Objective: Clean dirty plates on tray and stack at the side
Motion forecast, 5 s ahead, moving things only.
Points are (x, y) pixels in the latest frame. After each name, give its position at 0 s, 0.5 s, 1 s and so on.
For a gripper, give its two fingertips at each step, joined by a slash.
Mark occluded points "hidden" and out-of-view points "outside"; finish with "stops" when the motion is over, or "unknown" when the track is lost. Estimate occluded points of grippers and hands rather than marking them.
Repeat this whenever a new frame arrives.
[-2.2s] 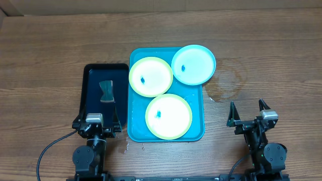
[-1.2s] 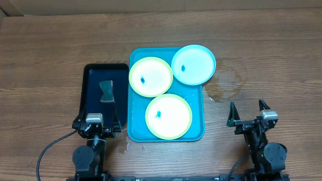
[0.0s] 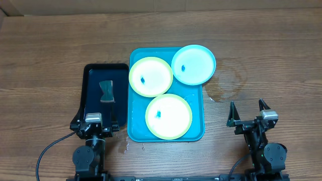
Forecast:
robot's left gripper: (82, 107)/(110, 106) (92, 104)/(119, 106) (73, 97)/(108, 101) (74, 73)/(109, 76) (106, 76)/(106, 76) (105, 85)/(105, 85) (102, 93)/(112, 91) (104, 102)/(114, 100) (105, 102)/(115, 99) (96, 96)/(108, 92) (103, 90)/(111, 87)
robot's right gripper: (232, 103)/(259, 100) (231, 103)/(257, 100) (245, 97)/(275, 94) (235, 79)/(266, 77) (218, 76)/(222, 77) (192, 100)/(202, 101) (187, 109)/(199, 109) (190, 107)/(200, 108) (192, 115)/(193, 115) (191, 113)/(191, 113) (190, 113)/(191, 113)

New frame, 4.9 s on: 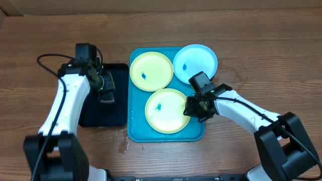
green sponge: (107, 92) (107, 92) (108, 92) (101, 82) (103, 80) (122, 81) (135, 89) (147, 96) (157, 102) (155, 106) (158, 108)
robot's left gripper: (101, 90)/(111, 87) (103, 92)/(110, 90) (108, 94)/(108, 94) (102, 83)/(102, 83) (104, 80)/(104, 80) (123, 82)/(124, 82) (159, 97)/(159, 97) (158, 97)/(158, 97) (157, 102)/(157, 102) (155, 106)/(155, 106) (159, 109)/(159, 109)
robot's right gripper: (191, 113)/(191, 113) (190, 113)/(191, 113) (190, 113)/(191, 113) (187, 113)/(192, 114) (189, 114)/(189, 114) (188, 114)/(189, 114) (188, 117)/(189, 117) (184, 119)/(191, 120) (187, 118)/(188, 118) stops

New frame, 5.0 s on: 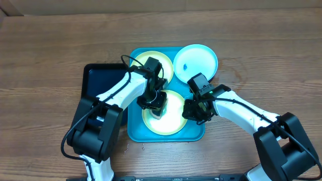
green sponge: (158, 108) (161, 104) (153, 105) (158, 110) (173, 111) (169, 103) (166, 106) (163, 108) (169, 108) (168, 111) (166, 112)
robot's left gripper: (159, 109)/(159, 109) (163, 98)/(163, 99) (151, 107)/(151, 107) (156, 111)/(156, 111) (174, 113)/(174, 113) (167, 103)/(167, 103) (154, 108)/(154, 108) (161, 113)/(161, 113) (171, 109)/(171, 109) (172, 113)/(172, 113) (156, 116)/(156, 116)

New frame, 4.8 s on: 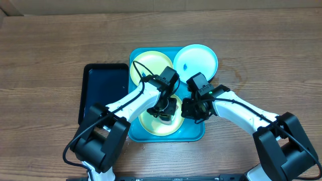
yellow plate: (162, 113) (161, 113) (161, 113) (162, 114) (164, 114) (164, 114) (164, 113) (166, 109) (148, 93) (125, 85) (107, 70)
green sponge: (168, 113) (163, 112) (157, 110) (156, 111) (163, 111) (138, 92) (102, 95) (98, 97) (93, 102) (89, 105) (88, 105)
robot's left gripper: (164, 114)/(164, 114) (151, 108)/(151, 108) (151, 108)/(151, 108) (154, 110)/(154, 110) (170, 116)/(171, 116) (136, 90)/(136, 90) (104, 97)/(104, 97) (99, 97)/(99, 97) (92, 104)/(92, 104) (89, 107)/(90, 107) (86, 108)/(86, 108)
robot's right gripper: (185, 116)/(185, 116) (184, 116)/(185, 116) (184, 116)/(185, 116) (185, 116)/(186, 116) (182, 115)/(189, 116) (182, 116)/(190, 117) (187, 119)/(187, 119) (191, 115)/(191, 115) (174, 97)/(174, 97) (149, 88)/(149, 88) (139, 70)/(139, 70)

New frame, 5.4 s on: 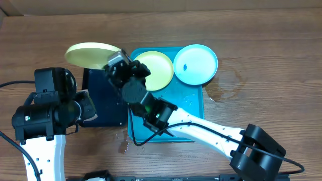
yellow plate: (94, 56) (90, 48) (93, 44) (106, 63) (120, 76) (201, 62) (230, 77) (245, 87) (238, 87) (234, 86) (234, 86)
robot's right gripper: (125, 52)/(125, 52) (121, 44)/(121, 44) (125, 44)/(125, 44) (136, 61)/(136, 61) (149, 75)/(149, 75) (227, 73)/(227, 73) (271, 94)/(271, 94) (260, 107)/(260, 107) (250, 103)/(250, 103) (242, 99)/(254, 111) (221, 67)/(233, 73)

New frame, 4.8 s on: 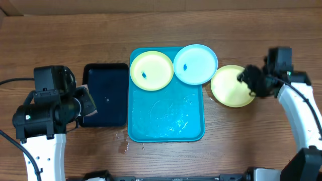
light blue plate: (195, 64) (195, 64) (195, 64) (195, 64) (195, 64) (195, 64) (195, 64) (195, 65) (191, 72) (181, 87) (170, 103)
green sponge: (87, 101) (91, 100) (95, 99) stops
robot's left gripper: (85, 103)/(86, 103) (90, 102)/(90, 102) (95, 101)/(95, 101) stops
robot's right gripper: (237, 77)/(251, 86) (200, 66)/(215, 69) (207, 64)/(224, 67) (216, 60)/(226, 63) (215, 64)/(225, 67) (215, 67)/(222, 69) (215, 68)/(220, 70) (216, 70)/(220, 71) (221, 76)/(221, 76) (215, 94)/(215, 94) (194, 114)/(194, 114)

